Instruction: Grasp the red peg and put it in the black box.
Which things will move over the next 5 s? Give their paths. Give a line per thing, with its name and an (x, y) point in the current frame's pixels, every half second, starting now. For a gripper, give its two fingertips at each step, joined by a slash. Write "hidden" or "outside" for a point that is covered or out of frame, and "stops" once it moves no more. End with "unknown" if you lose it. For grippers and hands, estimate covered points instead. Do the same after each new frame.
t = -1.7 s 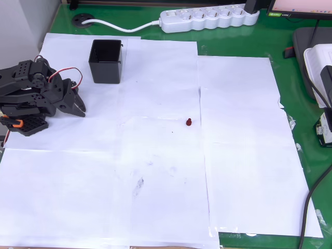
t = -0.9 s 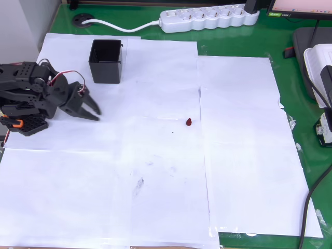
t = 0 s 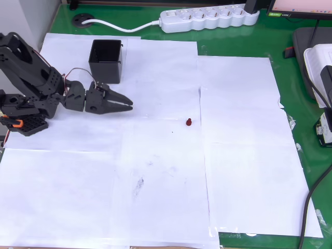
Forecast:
black robot gripper: (132, 108)/(133, 104) (142, 123)/(144, 109) (153, 137)/(155, 115) (160, 137)/(158, 108) (167, 137)/(162, 101) (175, 135)/(169, 100) (183, 133)/(176, 98) (191, 132)/(182, 97) (192, 131)/(183, 96) (191, 130)/(183, 96) (191, 130)/(187, 107)

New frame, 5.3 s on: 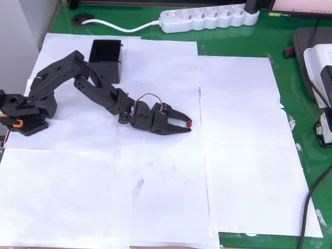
red peg: (189, 124) (189, 125) (200, 89) hidden hidden (109, 20) (105, 38) (102, 49) hidden hidden (112, 62)
black robot gripper: (191, 130)/(191, 121) (191, 129)/(191, 122) (200, 92)/(201, 86) outside outside (108, 25)/(109, 19) (103, 43)/(104, 37) (101, 54)/(102, 49) (103, 58)/(104, 52) (102, 58)/(105, 52) (101, 60)/(105, 52)

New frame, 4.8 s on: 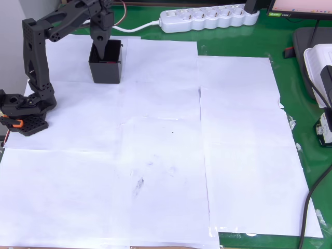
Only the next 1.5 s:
black robot gripper: (102, 59)/(106, 50) (100, 63)/(103, 55) (93, 78)/(94, 71) (81, 104)/(82, 99)

